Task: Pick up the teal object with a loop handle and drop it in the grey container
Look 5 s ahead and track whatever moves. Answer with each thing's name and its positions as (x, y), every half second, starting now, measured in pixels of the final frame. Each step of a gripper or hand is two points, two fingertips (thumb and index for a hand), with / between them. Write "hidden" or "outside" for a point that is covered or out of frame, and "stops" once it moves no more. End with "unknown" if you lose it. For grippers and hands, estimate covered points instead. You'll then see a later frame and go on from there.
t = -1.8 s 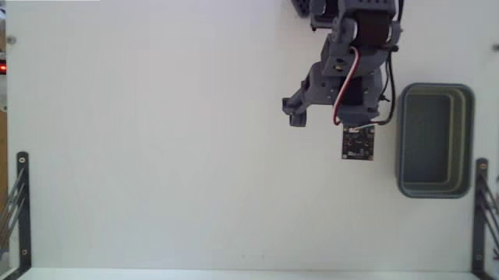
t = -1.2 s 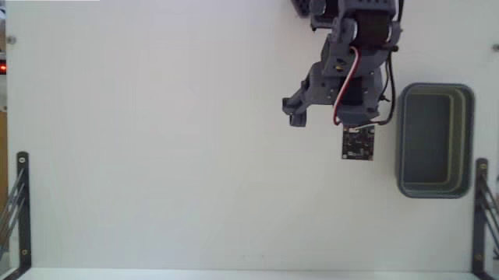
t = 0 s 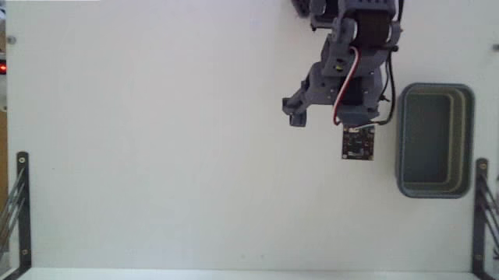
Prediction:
human hand: outside outside (212, 116)/(180, 132) (223, 33)/(161, 51) outside outside outside outside outside outside outside

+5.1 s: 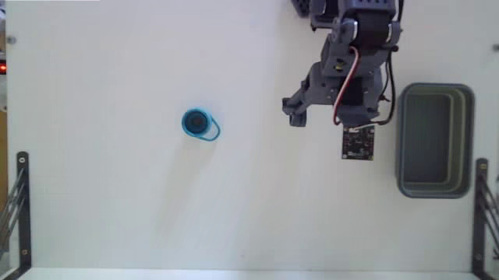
gripper: (339, 117)/(337, 53) (339, 117)/(337, 53) (339, 117)/(337, 53) (339, 117)/(337, 53) (339, 117)/(337, 53) (333, 117)/(334, 53) (300, 111)/(318, 51) (269, 97)/(303, 45) (255, 88)/(296, 41) (251, 85)/(295, 40) (251, 84)/(294, 39)

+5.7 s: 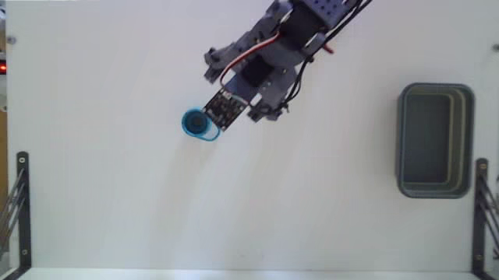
gripper: (242, 96)/(285, 50) (237, 99)/(281, 54) (233, 102)/(278, 57) (228, 104)/(274, 59) (221, 112)/(267, 67) (214, 119)/(260, 74) (208, 126)/(255, 81) (203, 132)/(249, 87) (201, 134)/(248, 88) (196, 140)/(242, 95) (195, 141)/(241, 96)

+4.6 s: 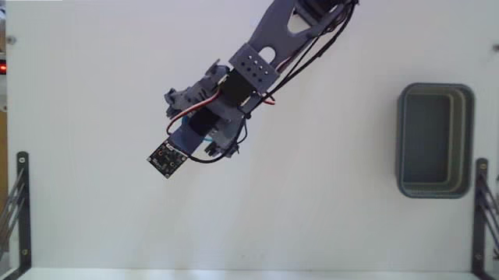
gripper: (195, 141)/(242, 95) (194, 143)/(240, 97) (193, 144)/(238, 99) (194, 143)/(238, 99) (195, 142)/(238, 100) (196, 141)/(239, 99) (194, 143)/(237, 101) (194, 143)/(236, 102) (194, 143)/(234, 104) (194, 143)/(232, 107) (194, 144)/(229, 109)

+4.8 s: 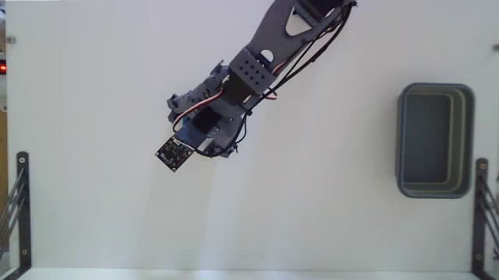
gripper: (194, 143)/(231, 108) (194, 144)/(228, 110) (193, 144)/(226, 113) (193, 145)/(223, 115) (193, 145)/(221, 117) (193, 145)/(219, 119) (192, 145)/(217, 121) (192, 145)/(216, 123) stops

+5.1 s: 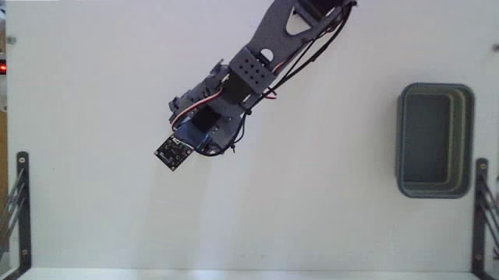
teal round object with loop handle: (196, 128) (196, 128) (197, 127) (197, 126) (194, 129) (191, 133) (188, 136) stops
gripper: (192, 145)/(215, 124) (192, 145)/(215, 123) (194, 143)/(217, 120) (195, 141)/(219, 118) (193, 143)/(218, 120) (190, 146)/(216, 121) (189, 147)/(215, 122) (188, 148)/(214, 123) (188, 148)/(214, 123) (188, 148)/(214, 123) (202, 159)/(225, 132)

